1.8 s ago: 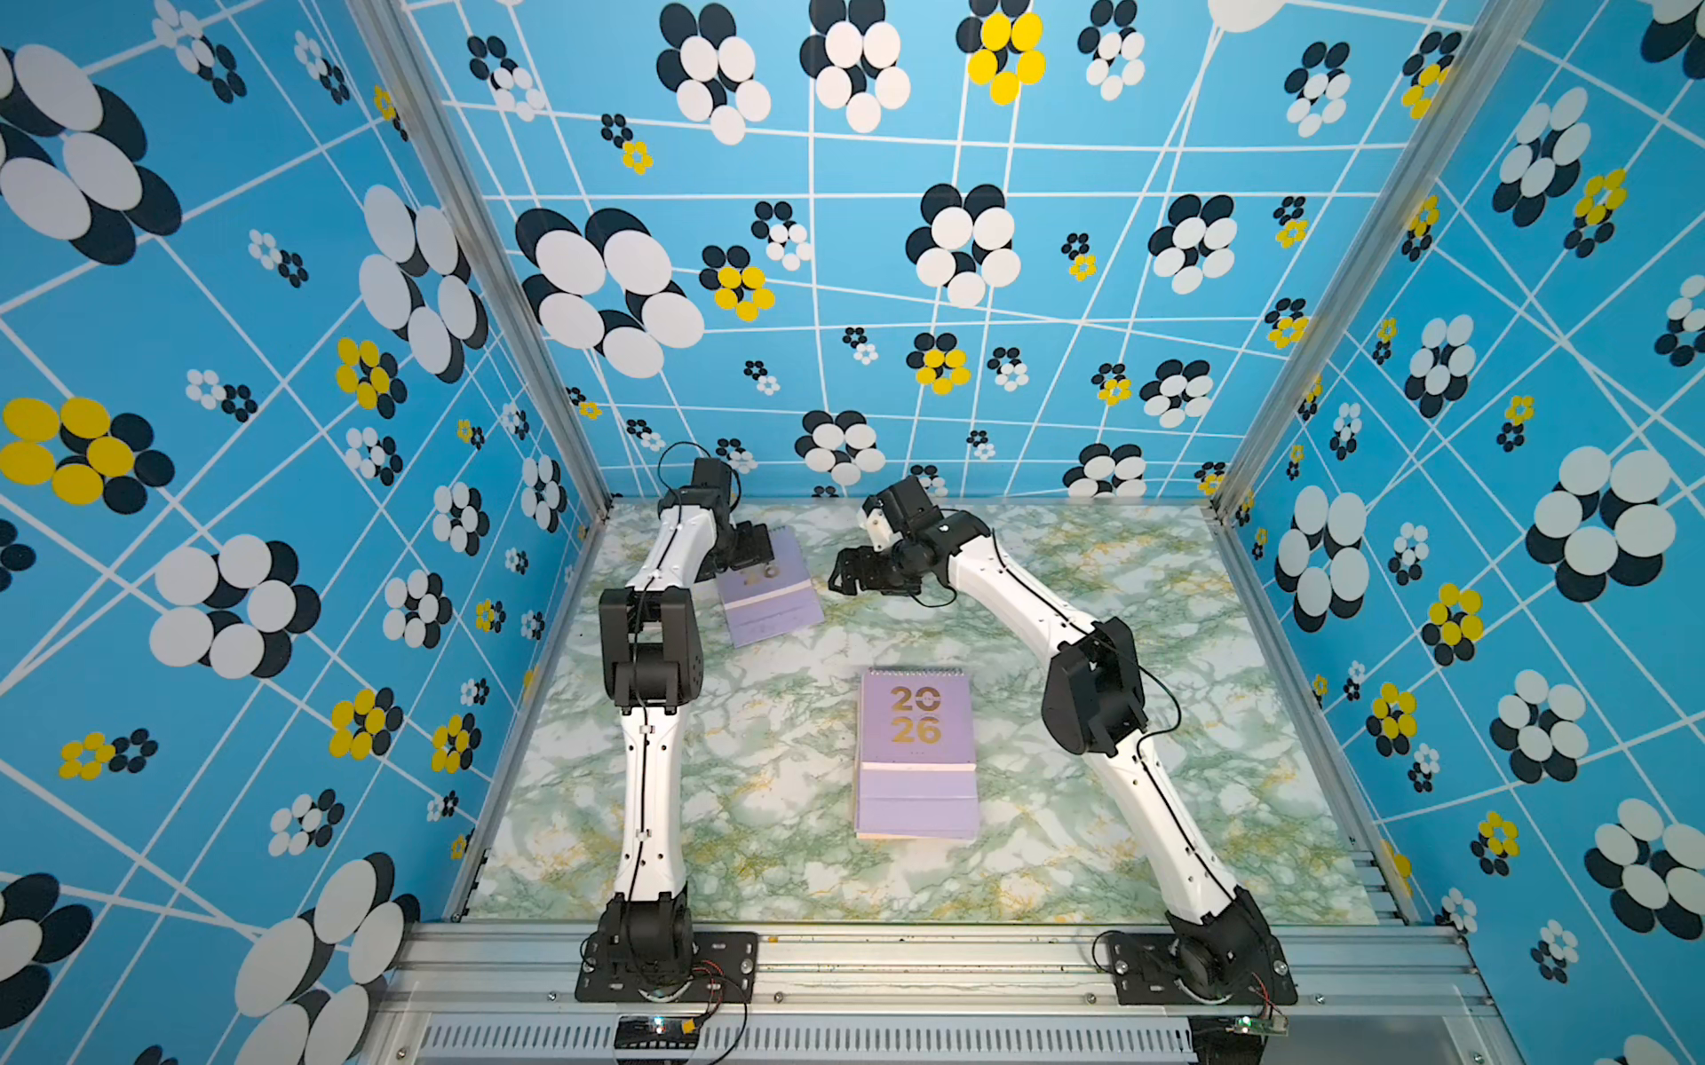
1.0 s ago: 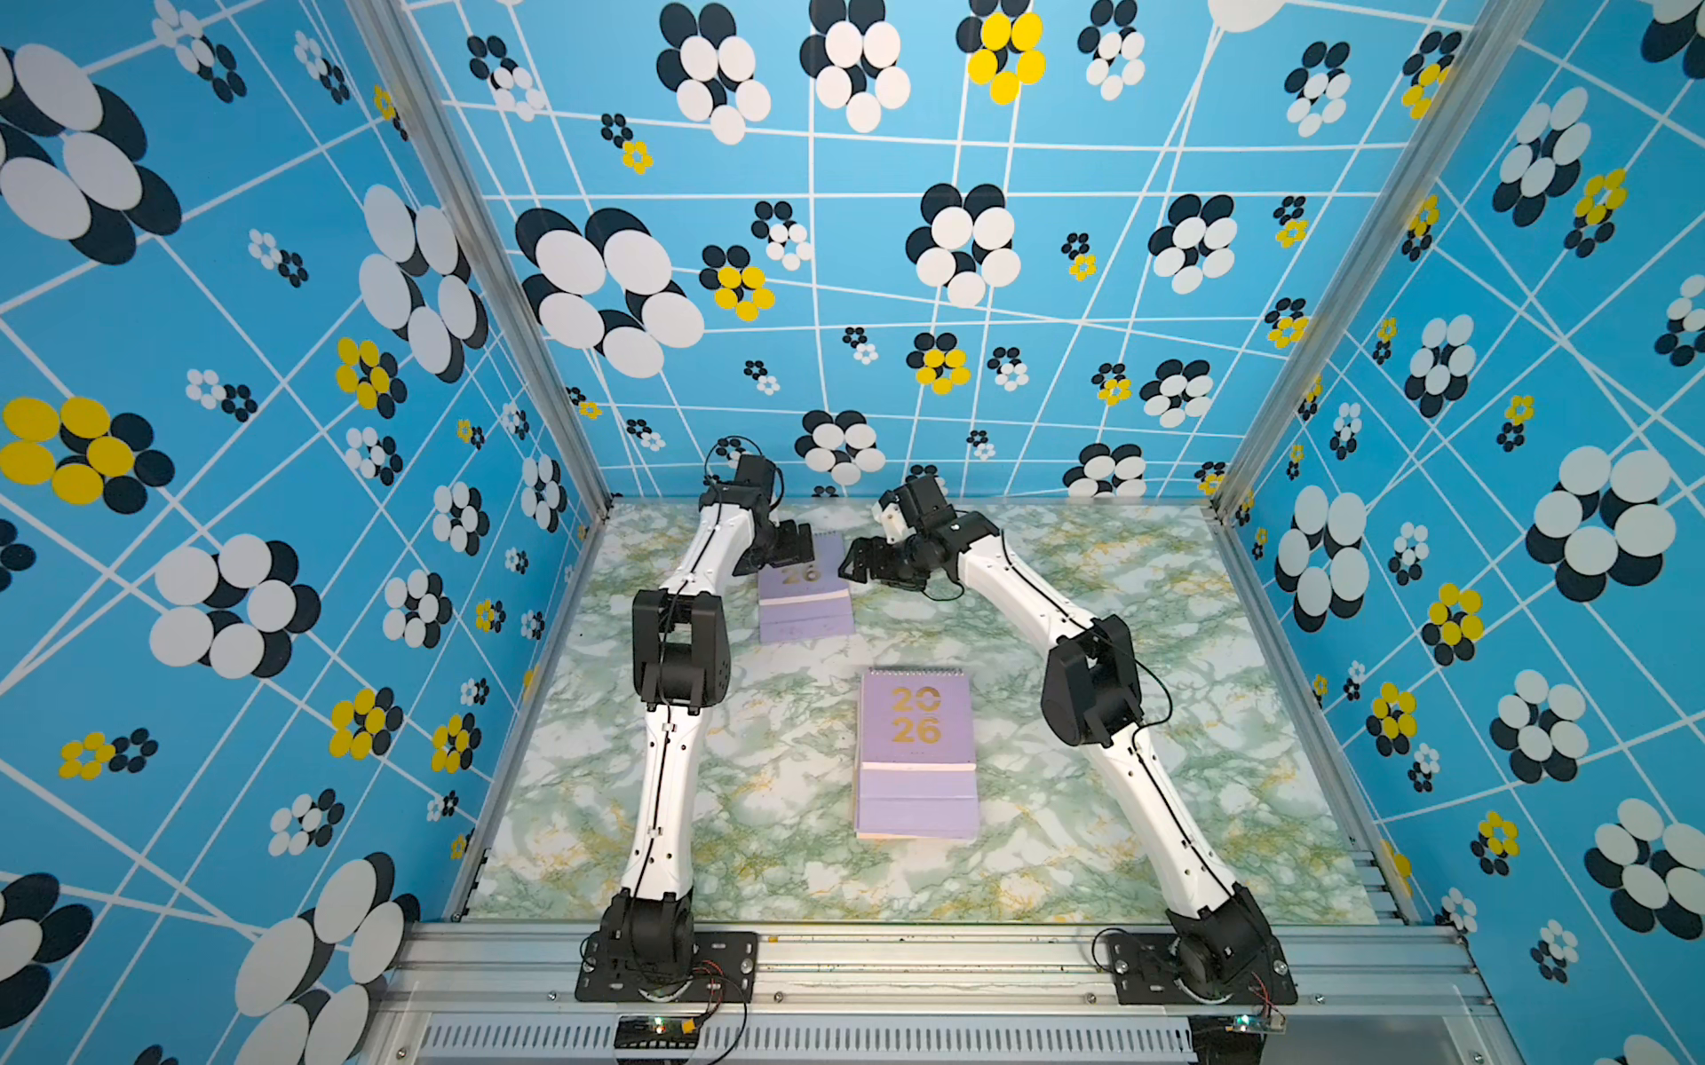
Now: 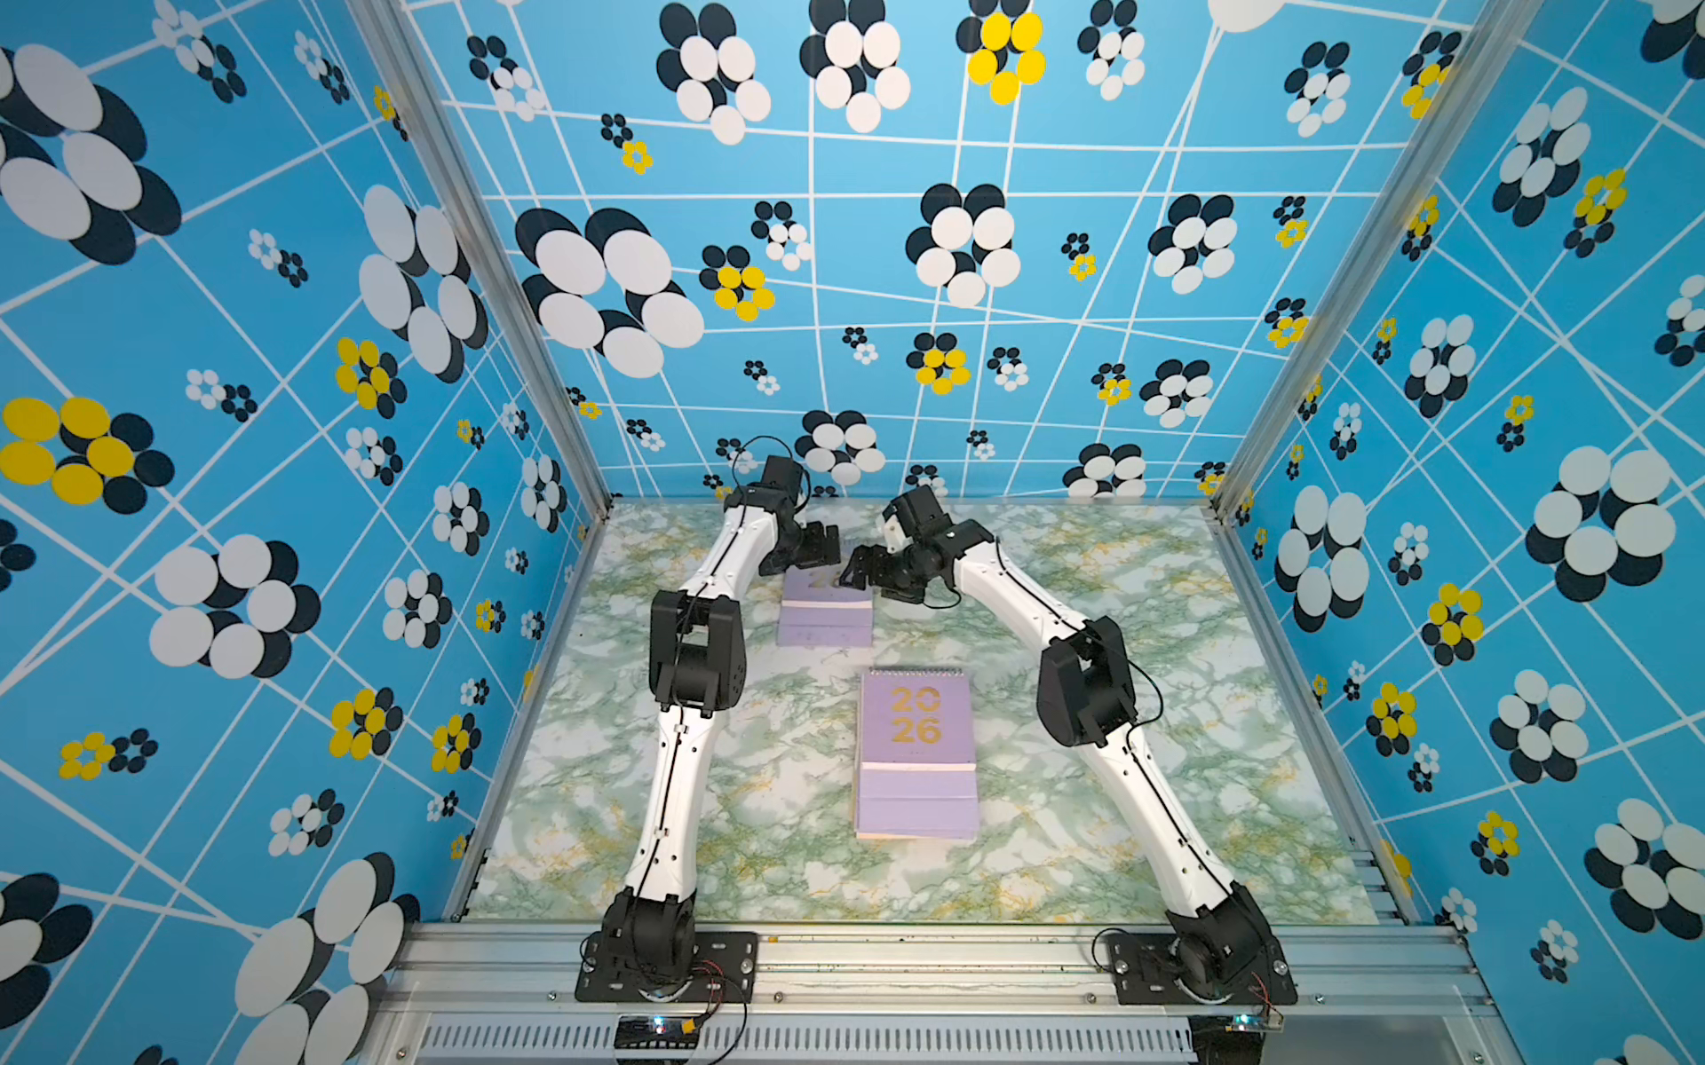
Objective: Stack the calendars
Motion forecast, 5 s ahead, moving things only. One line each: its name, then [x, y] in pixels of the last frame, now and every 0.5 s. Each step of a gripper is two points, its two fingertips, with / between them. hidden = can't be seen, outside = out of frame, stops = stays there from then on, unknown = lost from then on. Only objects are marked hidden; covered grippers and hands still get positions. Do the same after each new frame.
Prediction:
purple 2026 desk calendar: [826, 588] [834, 594] [828, 596] [823, 594] [821, 586] [824, 585] [830, 579] [847, 561] [864, 520] [863, 522] [842, 525]
robot's left gripper: [790, 568]/[840, 559] [800, 568]/[849, 558] [796, 564]/[843, 552] [792, 566]/[838, 552] [791, 568]/[835, 552] [793, 572]/[835, 555] [792, 569]/[833, 552] [780, 553]/[819, 535] [775, 533]/[801, 517] [787, 504]/[795, 495] [798, 508]/[802, 499]
robot's right gripper: [842, 581]/[881, 592] [841, 583]/[880, 595] [844, 587]/[873, 597] [844, 584]/[869, 593] [842, 569]/[864, 578] [845, 568]/[859, 574] [849, 566]/[853, 567] [865, 550]/[868, 552] [898, 495]/[901, 498] [891, 501]/[894, 504] [874, 504]/[876, 506]

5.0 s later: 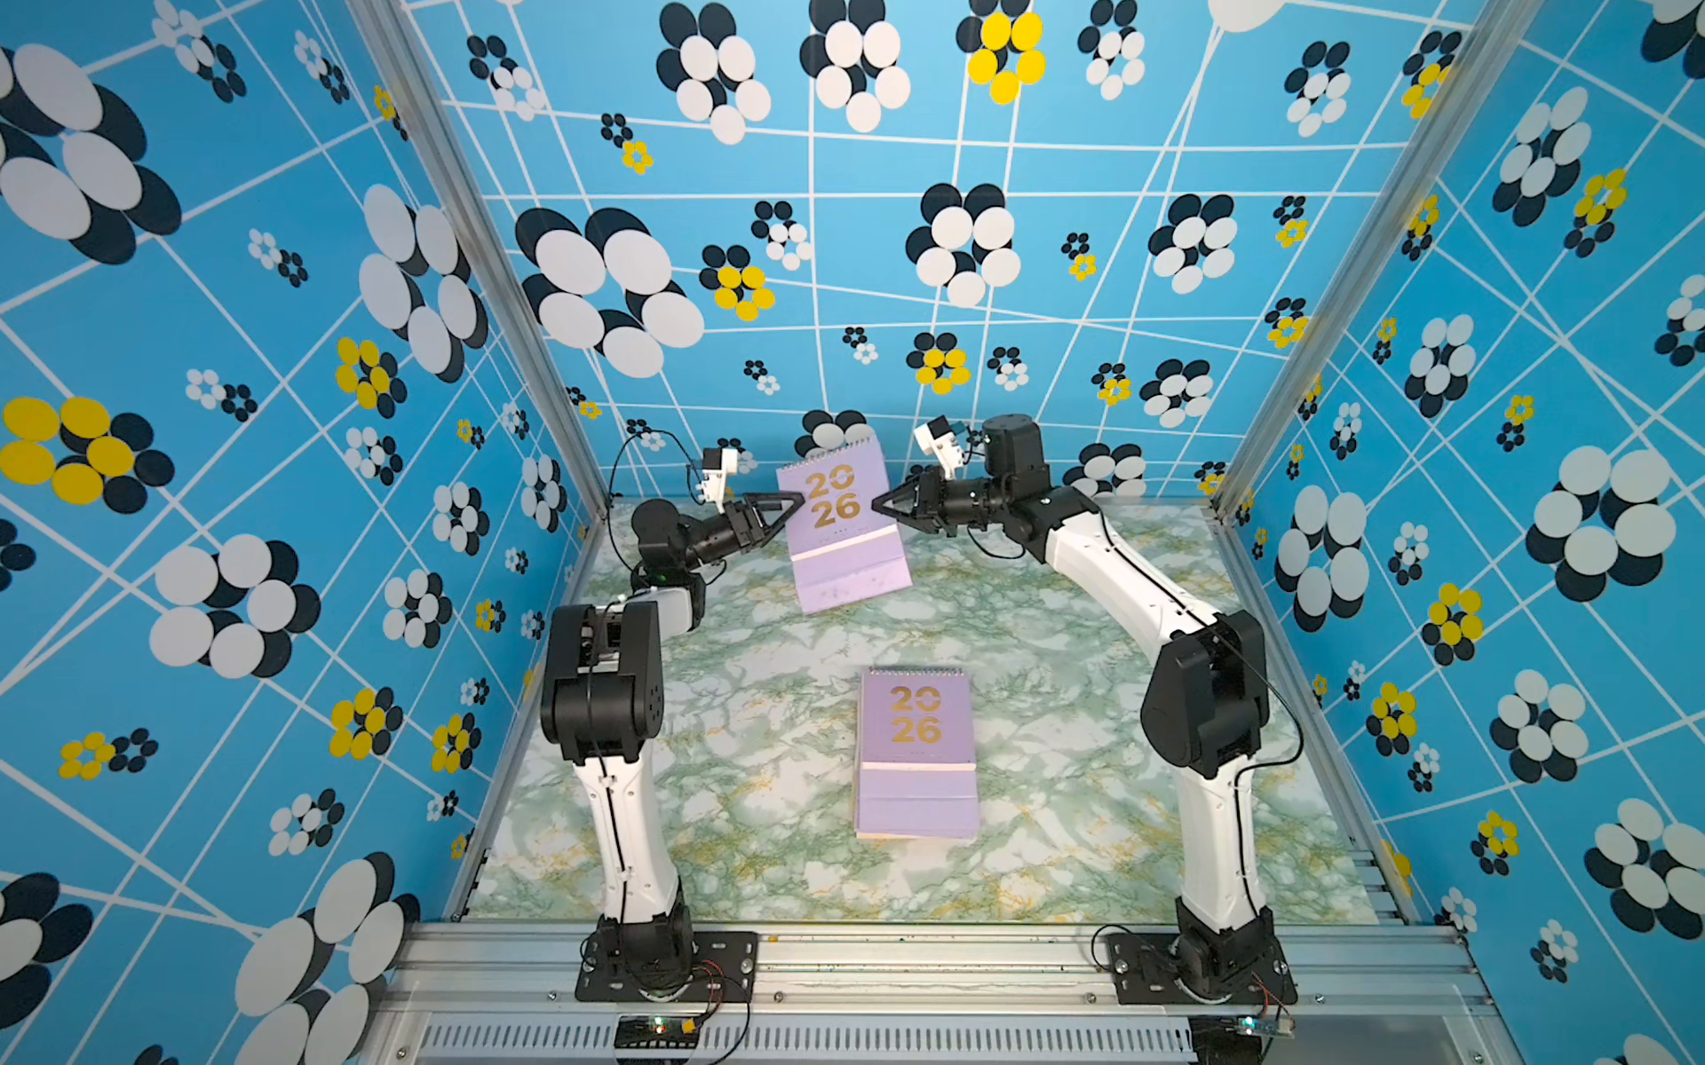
purple 2026 desk calendar: [842, 525] [836, 519] [839, 522] [849, 518] [870, 535] [891, 617] [914, 674] [928, 708] [926, 728] [924, 740] [922, 744]
robot's left gripper: [798, 508]/[802, 499] [805, 501]/[806, 498] [806, 500]/[806, 498] [816, 490]/[816, 489] [839, 503]/[839, 501] [864, 575]/[867, 575] [884, 635]/[887, 634] [899, 673]/[901, 672] [898, 692]/[901, 691] [896, 708]/[899, 706] [895, 711]/[898, 709]
robot's right gripper: [874, 504]/[876, 506] [870, 498]/[872, 500] [873, 503]/[875, 505] [888, 493]/[905, 501] [993, 504]/[1027, 518] [1016, 539]/[1055, 555] [1015, 582]/[1063, 601] [1029, 590]/[1081, 608] [1022, 628]/[1072, 647] [985, 661]/[1036, 675] [959, 681]/[1012, 694]

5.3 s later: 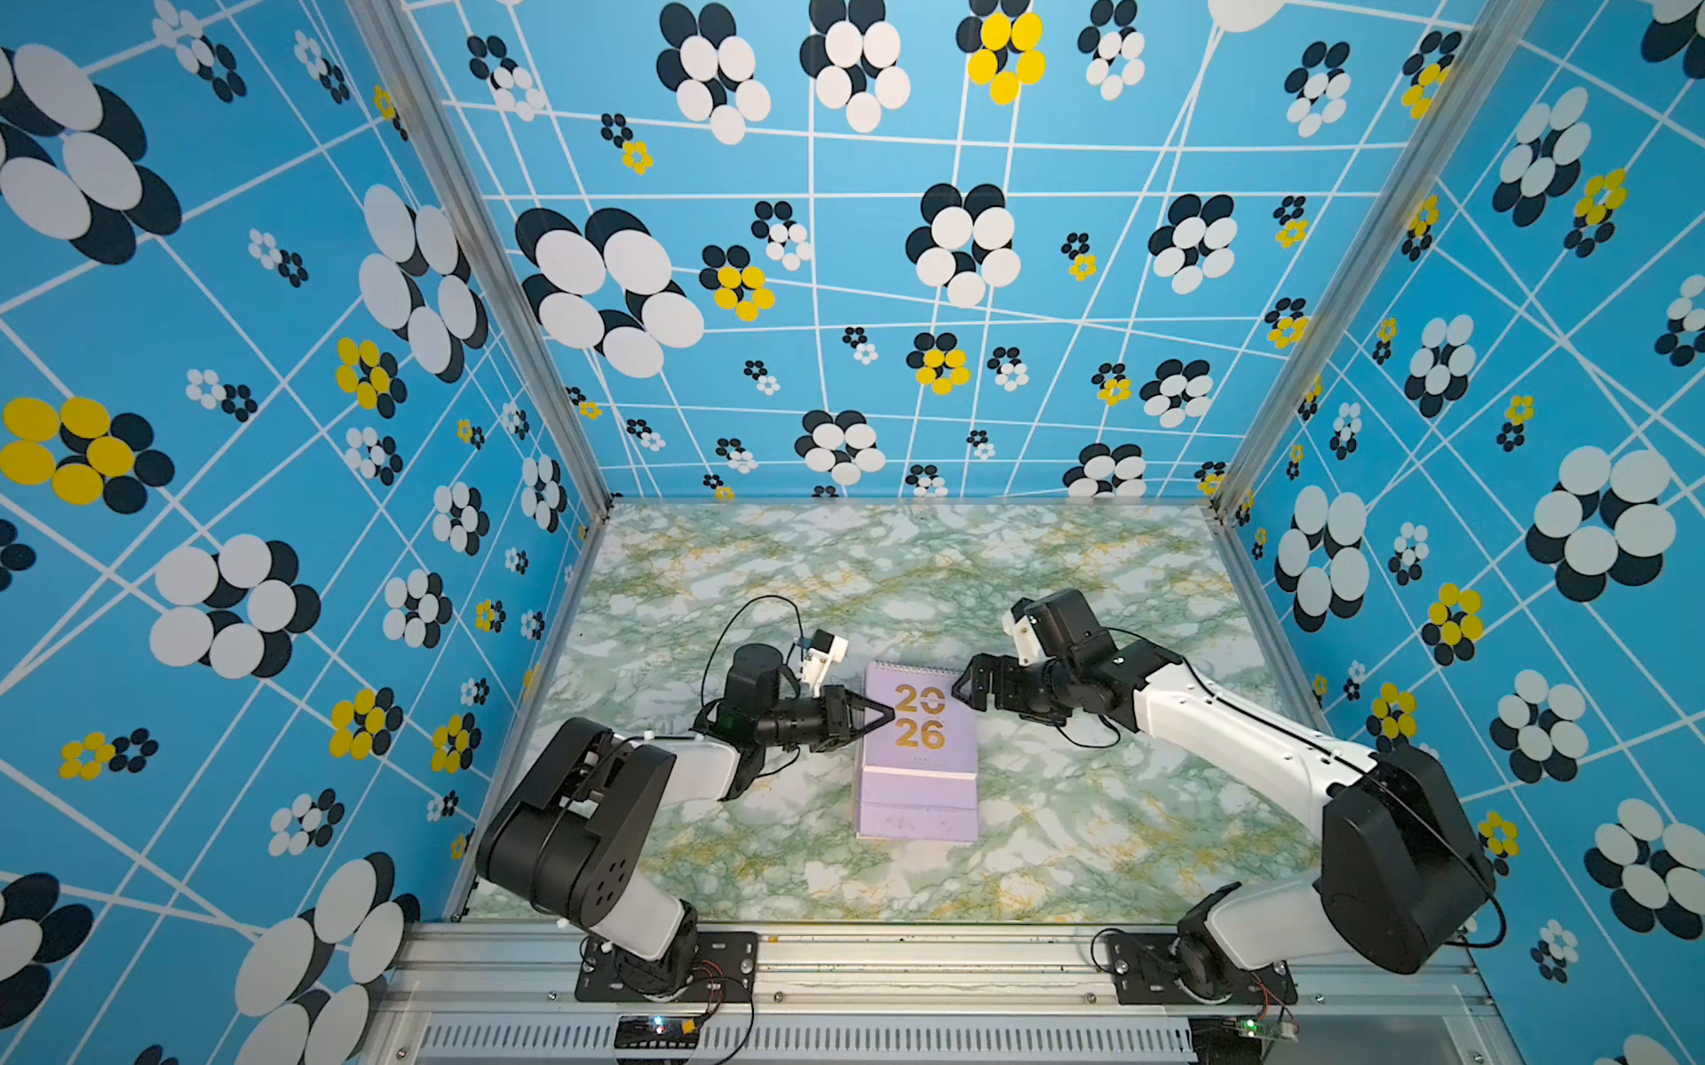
robot's left gripper: [890, 718]/[893, 715] [885, 711]/[887, 708] [880, 716]/[883, 714] [880, 715]/[883, 713] [881, 714]/[884, 711] [882, 713]/[884, 710] [874, 719]/[884, 713] [861, 716]/[886, 708] [840, 712]/[884, 701] stops
robot's right gripper: [955, 692]/[1009, 704] [948, 702]/[1004, 713] [944, 708]/[1000, 718] [940, 710]/[996, 720] [929, 712]/[984, 722] [924, 718]/[980, 727] [919, 719]/[975, 728] [918, 720]/[974, 729] [920, 717]/[977, 726] [934, 700]/[990, 713] [955, 701]/[1012, 716]

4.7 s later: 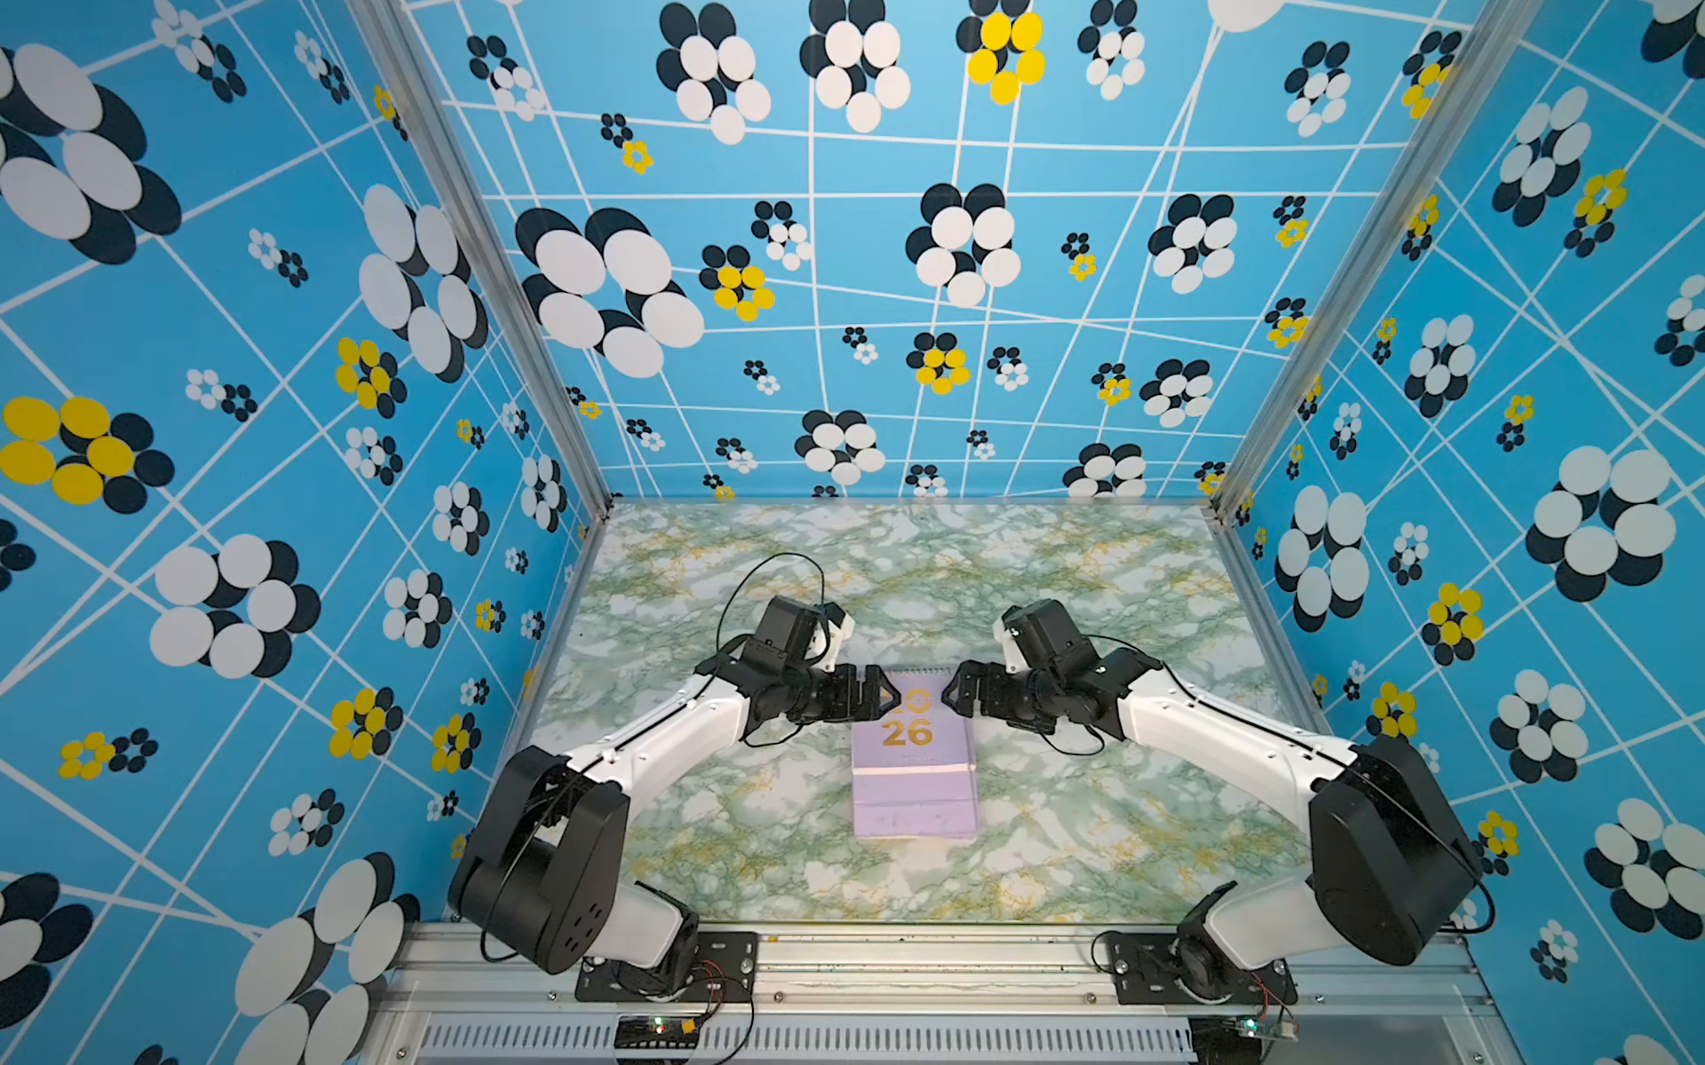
robot's left gripper: [846, 706]/[899, 700] [852, 704]/[907, 700] [858, 702]/[913, 700] [859, 700]/[917, 701] [855, 702]/[914, 704] [851, 709]/[911, 712] [855, 727]/[916, 730] [858, 733]/[921, 738] [857, 733]/[921, 740] [859, 725]/[923, 732] [783, 642]/[848, 642]
robot's right gripper: [944, 697]/[1001, 711] [957, 700]/[1013, 715] [957, 704]/[1014, 719] [957, 704]/[1013, 720] [957, 706]/[1013, 721] [955, 709]/[1011, 724] [955, 709]/[1011, 724] [954, 709]/[1010, 724] [954, 708]/[1010, 724] [955, 708]/[1010, 724] [1012, 652]/[1069, 667]

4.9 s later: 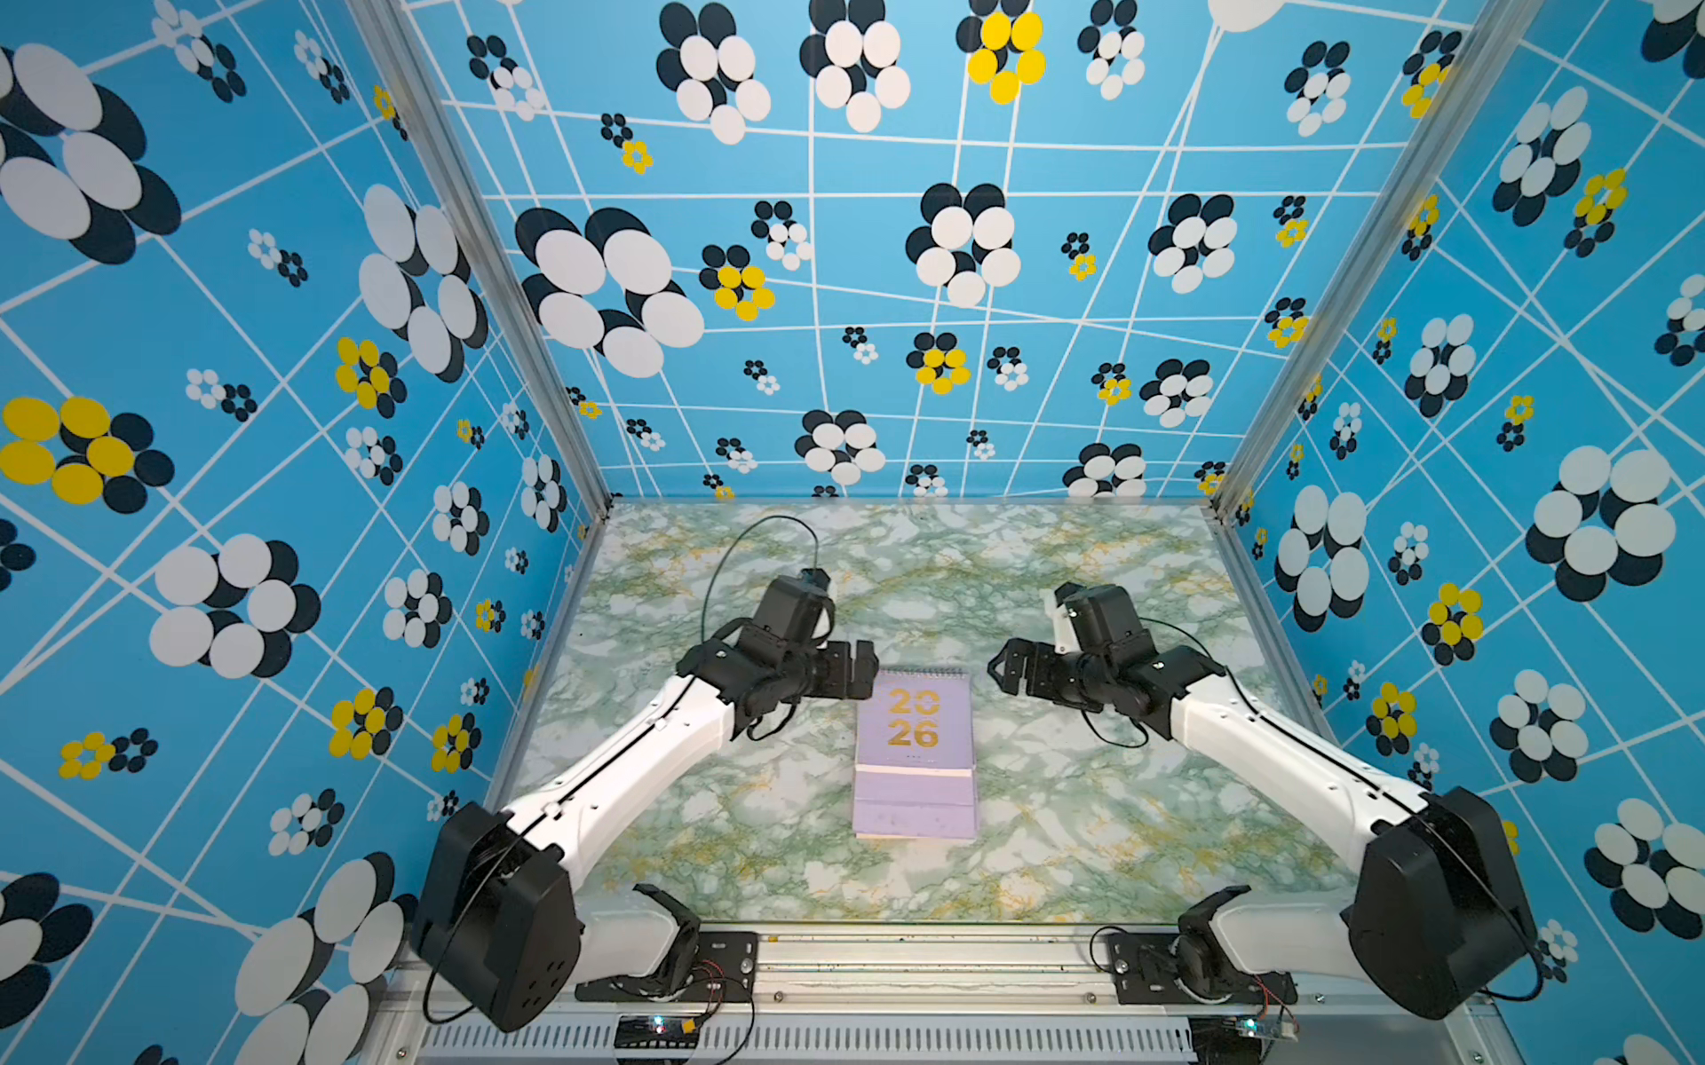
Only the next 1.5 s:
robot's left gripper: [812, 664]/[877, 667] [719, 633]/[785, 633] [672, 663]/[737, 658] [675, 645]/[739, 642]
robot's right gripper: [991, 669]/[1047, 683] [1097, 650]/[1160, 669] [1138, 652]/[1204, 671] [1113, 637]/[1176, 645]

